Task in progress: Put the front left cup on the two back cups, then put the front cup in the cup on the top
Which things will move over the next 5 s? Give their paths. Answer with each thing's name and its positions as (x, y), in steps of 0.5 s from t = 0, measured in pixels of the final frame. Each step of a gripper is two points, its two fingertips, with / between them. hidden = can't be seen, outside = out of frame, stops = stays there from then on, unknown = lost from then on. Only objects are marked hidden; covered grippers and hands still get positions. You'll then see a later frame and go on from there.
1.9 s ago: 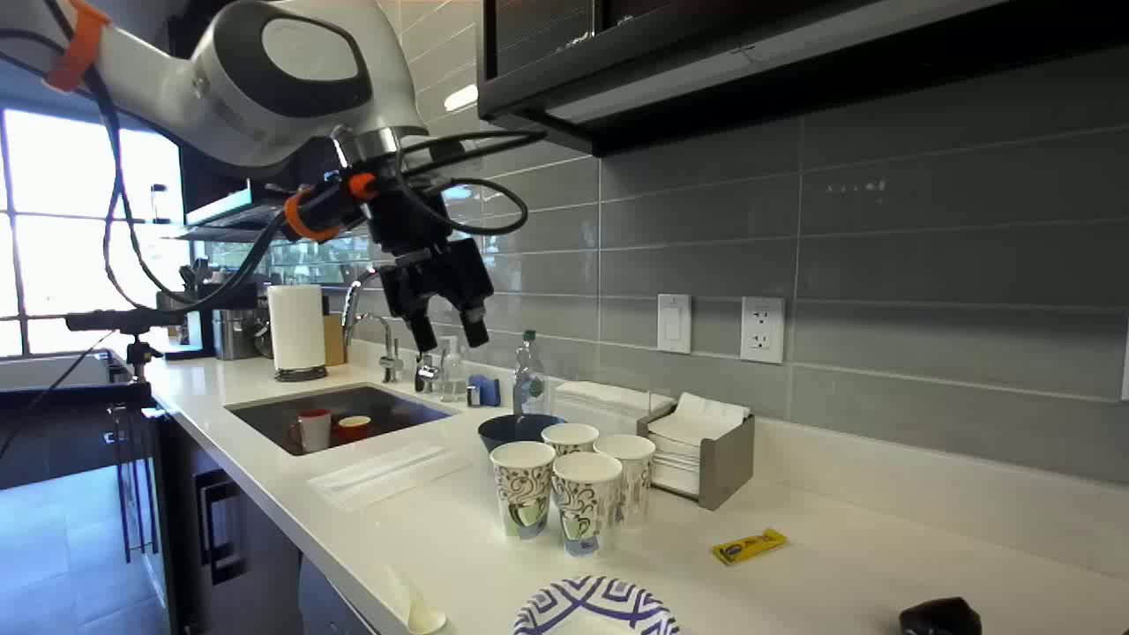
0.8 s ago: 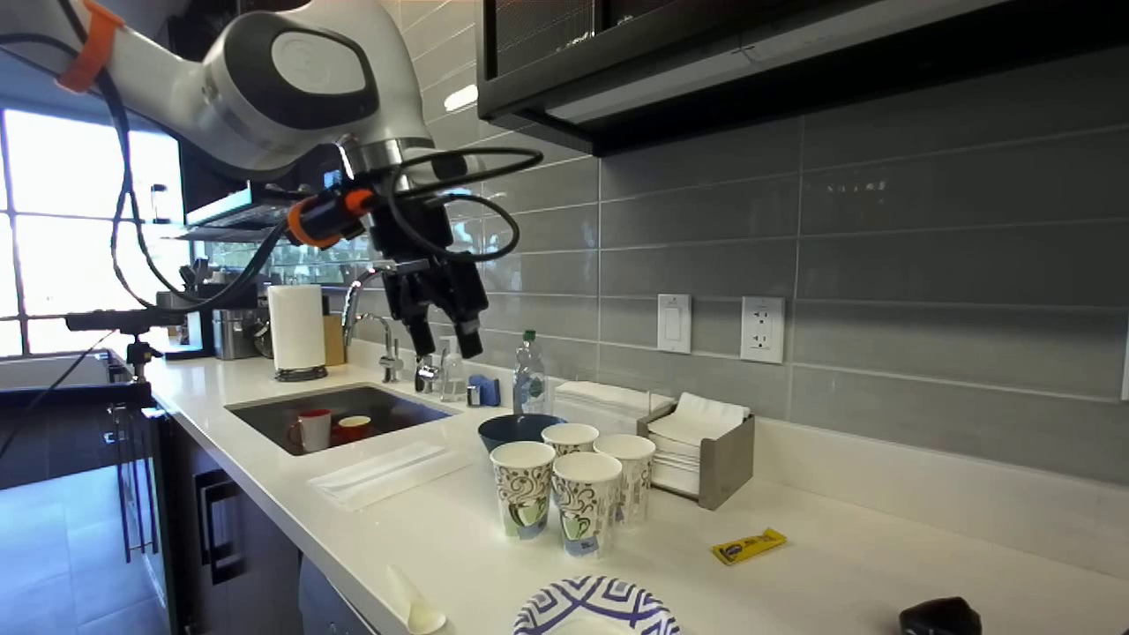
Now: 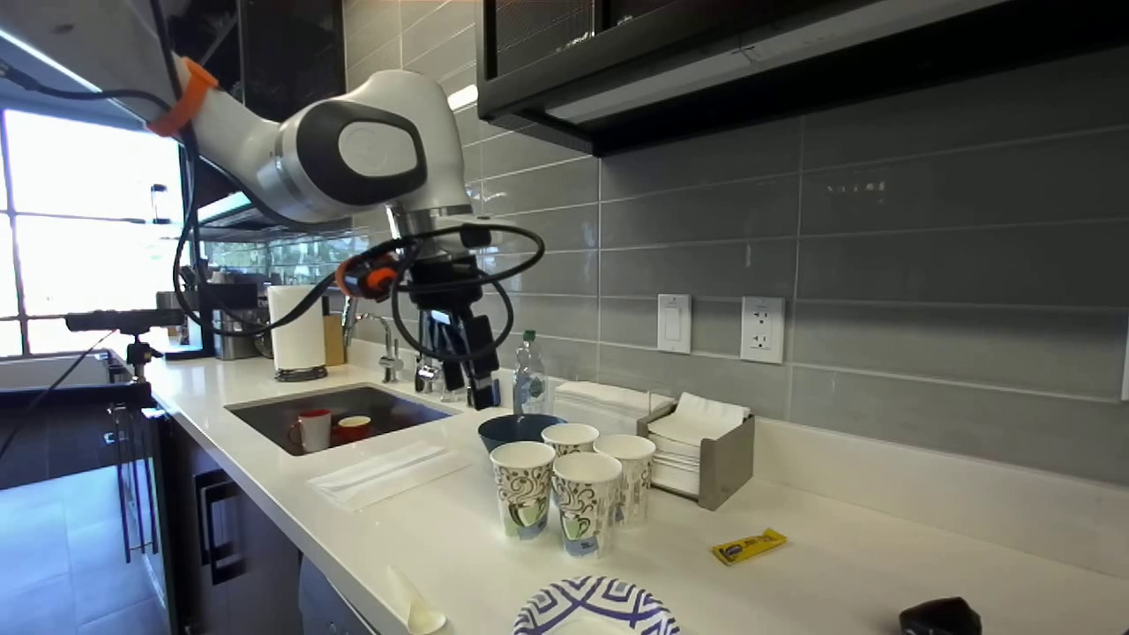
patterned paper cup: (524, 489) (524, 489) (524, 489) (524, 489) (519, 491) (512, 491) (507, 475) (499, 445) (491, 415) (504, 400) (524, 391)
gripper: (485, 406)/(459, 389) (497, 442)/(476, 419) (513, 461)/(496, 434) (521, 479)/(507, 451) (520, 493)/(514, 479) (519, 483)/(518, 481) (513, 461)/(513, 459) (500, 407)/(500, 407) (497, 388)/(496, 388) (515, 368)/(514, 368) (541, 351)/(540, 350)

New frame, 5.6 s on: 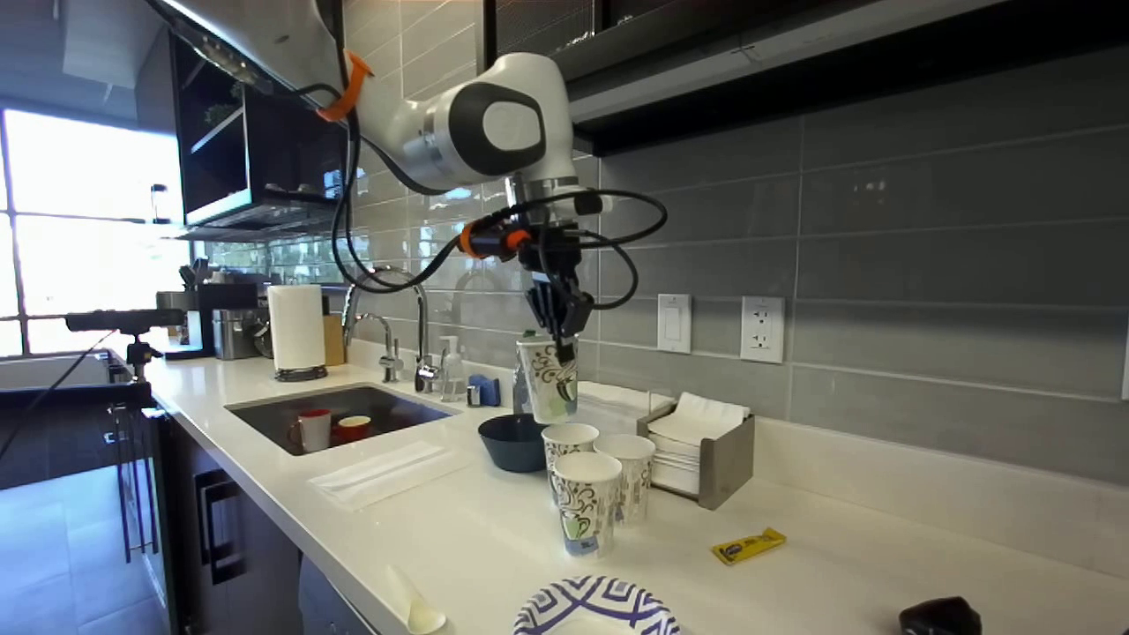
patterned paper cup: (549, 379) (573, 386) (581, 396) stops
gripper: (566, 361)/(565, 361) (591, 368)/(589, 367) (601, 376)/(599, 375) (600, 384)/(599, 383) (605, 386)/(598, 384) (619, 381)/(592, 371) (620, 356)/(585, 343) (592, 362)/(563, 346) (595, 376)/(566, 359) (615, 446)/(589, 416) (621, 485)/(596, 447)

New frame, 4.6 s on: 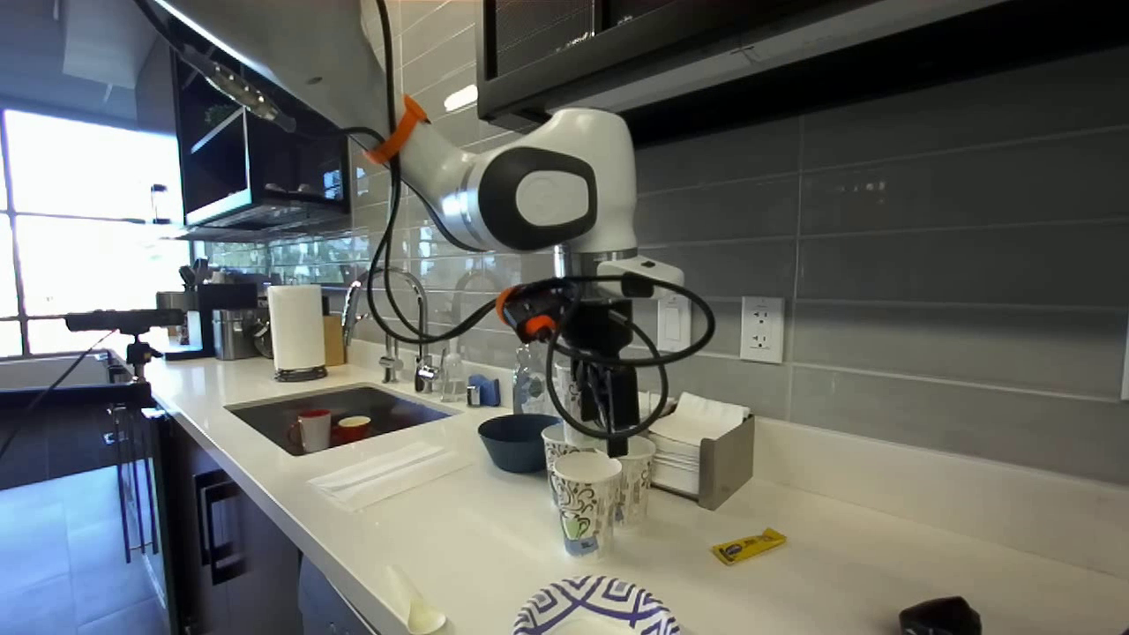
patterned paper cup: (587, 503) (587, 503) (584, 504) (590, 504) (591, 478) (569, 412) (563, 335) (568, 320) (566, 310) (559, 295) (566, 300)
gripper: (617, 455)/(591, 423) (622, 491)/(596, 451) (611, 505)/(595, 475) (605, 497)/(602, 491) (605, 471)/(604, 470) (584, 397)/(583, 396) (577, 306)/(576, 305) (587, 287)/(585, 287) (584, 276)/(583, 276) (576, 266)/(575, 266) (586, 272)/(585, 272)

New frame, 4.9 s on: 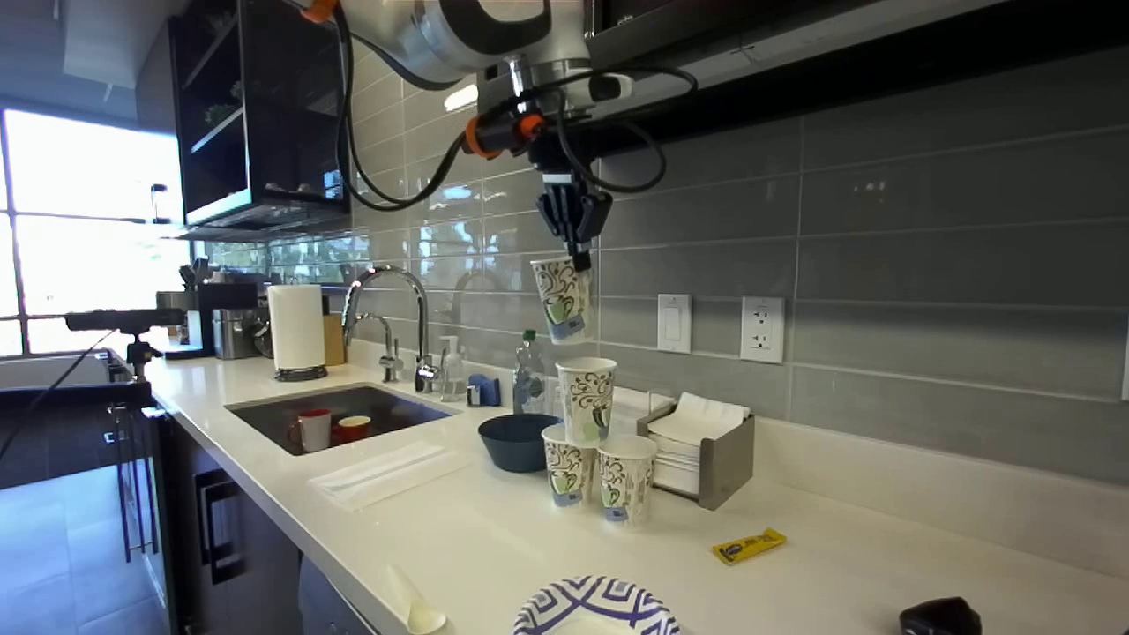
patterned paper cup: (564, 298) (572, 309) (575, 318) (575, 333) (579, 360) (585, 388) stops
gripper: (584, 271)/(582, 270) (599, 282)/(597, 282) (598, 289)/(597, 289) (597, 295)/(596, 295) (600, 299)/(598, 298) (612, 301)/(585, 297) (616, 295)/(580, 290) (612, 320)/(568, 309) (616, 348)/(575, 333) (616, 372)/(580, 353) (615, 381)/(583, 361)

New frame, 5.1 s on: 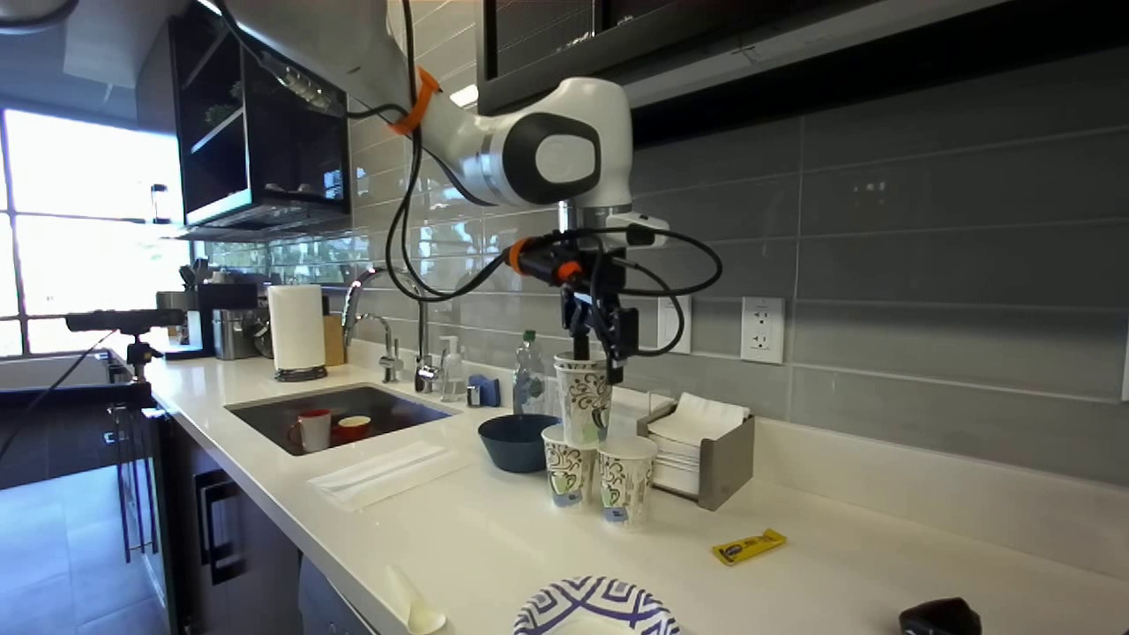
patterned paper cup: (586, 402) (583, 400) (580, 397) (583, 380) (568, 386) (567, 414) (570, 462) stops
patterned paper cup: (586, 393) (583, 391) (580, 388) (581, 371) (566, 377) (567, 405) (570, 453) stops
gripper: (614, 383)/(583, 363) (604, 388)/(592, 380) (599, 384)/(597, 383) (602, 364)/(600, 363) (586, 371)/(585, 370) (585, 388)/(583, 388) (603, 390)/(586, 380) (656, 411)/(618, 391) (661, 449)/(621, 425) (652, 470)/(623, 450) (658, 473)/(623, 450)

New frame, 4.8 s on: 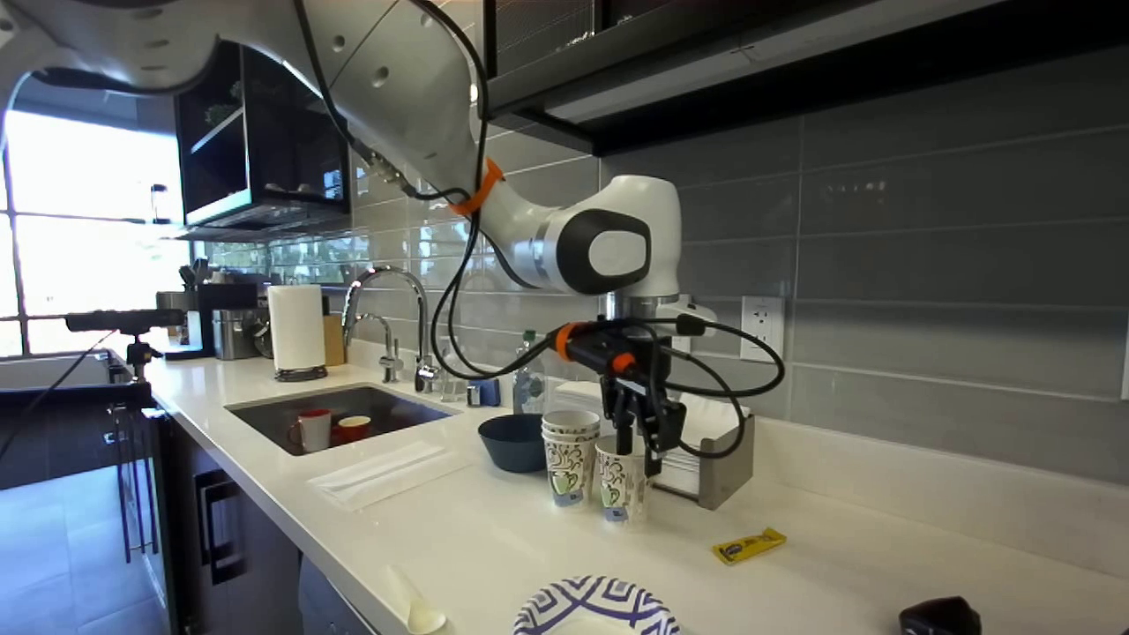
patterned paper cup: (624, 480) (624, 480) (617, 481) (629, 473) (628, 425) (606, 366) (572, 356) (567, 379) (570, 431) (571, 444) (571, 444)
gripper: (651, 474)/(626, 457) (655, 473)/(626, 454) (637, 473)/(631, 469) (643, 463)/(641, 462) (660, 408)/(658, 407) (623, 341)/(622, 340) (589, 333)/(588, 333) (586, 356)/(584, 356) (587, 367)/(582, 365) (602, 371)/(575, 358) (609, 367)/(569, 348)

